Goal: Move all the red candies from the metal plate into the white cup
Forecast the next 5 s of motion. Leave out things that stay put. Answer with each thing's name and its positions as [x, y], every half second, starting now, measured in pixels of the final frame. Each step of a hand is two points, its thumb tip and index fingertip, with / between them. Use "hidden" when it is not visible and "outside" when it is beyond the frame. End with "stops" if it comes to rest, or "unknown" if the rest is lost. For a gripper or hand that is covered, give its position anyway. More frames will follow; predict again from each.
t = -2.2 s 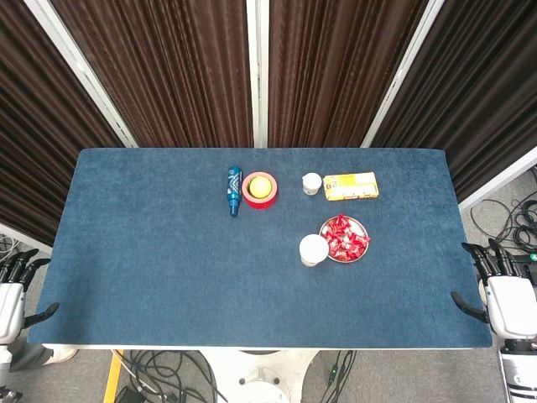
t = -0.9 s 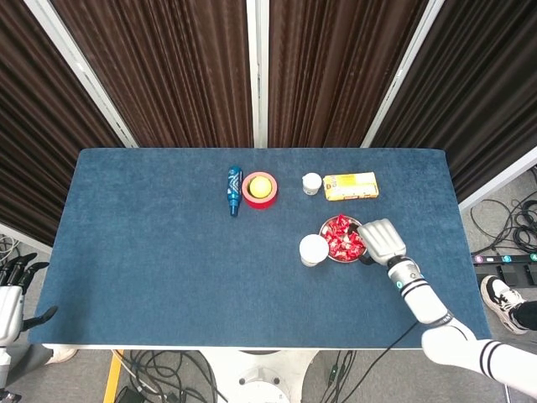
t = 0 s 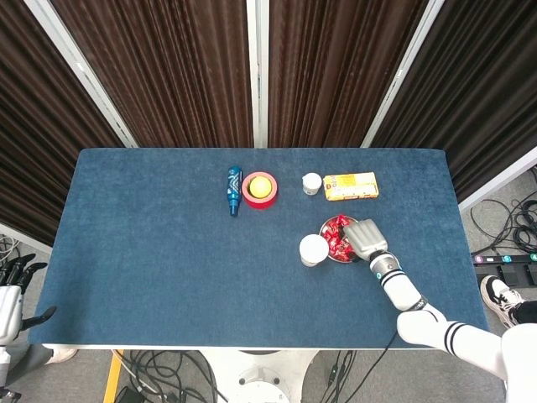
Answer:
red wrapped candy: [345, 243] [346, 241] [336, 236] [319, 247] [309, 251] stops
red wrapped candy: [330, 236] [330, 236] [330, 236] hidden [330, 236] [330, 236] [329, 237] [329, 238] [326, 232] [315, 243] [310, 250]
right robot hand: [349, 254]/[342, 234] [347, 244]/[343, 235] [335, 240]/[331, 231] [321, 251]/[310, 239] [335, 243]/[322, 212] [335, 245]/[326, 222] [330, 246]/[322, 228] [330, 243]/[324, 233] [328, 236]/[323, 226] [319, 247]/[314, 238] [333, 255]/[327, 241]

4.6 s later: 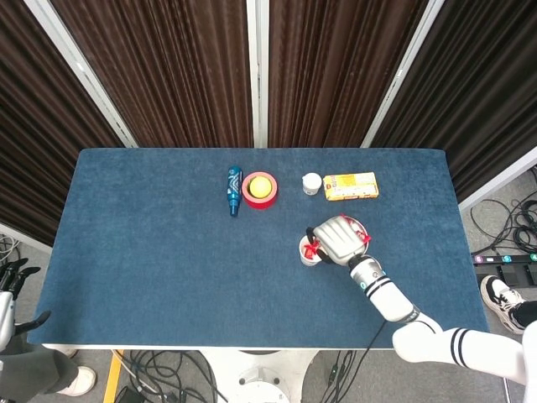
red wrapped candy: hidden hidden [341, 254] [342, 254] [342, 247] [331, 242] [313, 251] stops
red wrapped candy: hidden hidden [353, 251] [353, 251] hidden hidden hidden [355, 247] [355, 247] [351, 245] [347, 232]
right robot hand: [317, 250]/[311, 242] [337, 256]/[330, 240] [350, 260]/[343, 241] [348, 259]/[343, 245] [345, 251]/[341, 242] [333, 243]/[327, 233] [335, 246]/[324, 228] [365, 254]/[355, 233] [362, 254]/[355, 236] [355, 249]/[350, 239] [347, 236]/[341, 226]

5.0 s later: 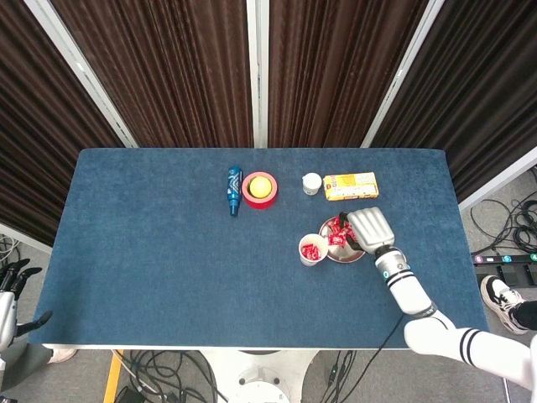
red wrapped candy: [347, 232] [328, 245] [316, 253] stops
red wrapped candy: [345, 230] hidden hidden [347, 228] [346, 228] [343, 229] [341, 227] [335, 227] [314, 245] [310, 250] [310, 250]
right robot hand: [347, 236]/[341, 226] [334, 244]/[324, 223] [339, 245]/[328, 219] [357, 238]/[350, 217] [353, 237]/[346, 218] [349, 235]/[342, 220] [346, 232]/[341, 220] [339, 232]/[333, 222] [319, 242]/[314, 237] [333, 242]/[322, 220] [339, 242]/[332, 221]

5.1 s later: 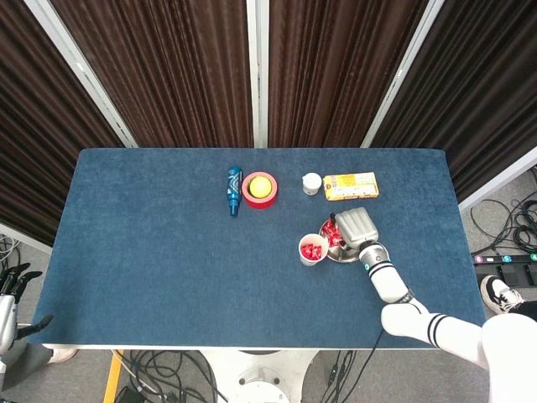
red wrapped candy: [329, 229] [329, 232] [332, 228] [319, 237] [314, 245] stops
red wrapped candy: [336, 241] [342, 252] [346, 252] [346, 252] [346, 252] [346, 252] [345, 253] [342, 245] [323, 241] [314, 248] [312, 249]
right robot hand: [340, 242]/[333, 222] [334, 237]/[327, 223] [336, 232]/[331, 221] [327, 241]/[319, 228] [333, 244]/[323, 221] [351, 258]/[342, 237] [352, 259]/[345, 243] [348, 248]/[343, 239] [328, 243]/[323, 236] [326, 245]/[314, 219] [347, 237]/[338, 216]

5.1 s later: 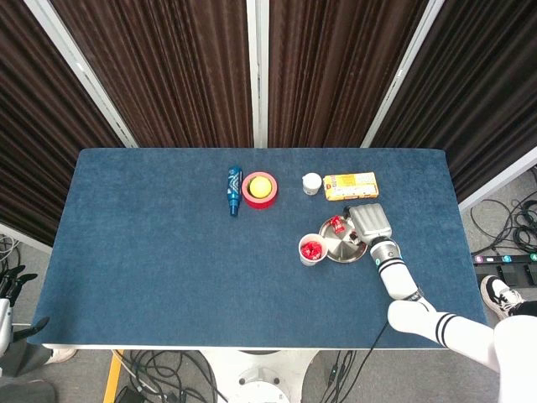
red wrapped candy: [336, 224] [332, 226] [327, 231] [325, 232] [321, 233] [311, 244] stops
red wrapped candy: hidden hidden hidden hidden hidden [358, 237] hidden [358, 237] [357, 235] [352, 231] [332, 234]
right robot hand: [352, 235]/[345, 217] [341, 236]/[335, 220] [333, 237]/[328, 224] [331, 236]/[326, 227] [326, 236]/[320, 226] [324, 244]/[315, 228] [351, 244]/[340, 216] [372, 244]/[363, 222] [363, 240]/[356, 225] [357, 235]/[353, 224] [335, 238]/[331, 229]

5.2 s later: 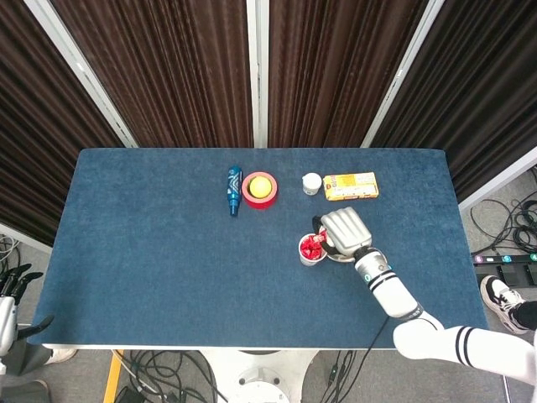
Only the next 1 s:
red wrapped candy: [320, 238] [313, 247] [313, 247]
right robot hand: [322, 242]/[317, 233] [319, 256]/[307, 233] [393, 250]/[388, 215]

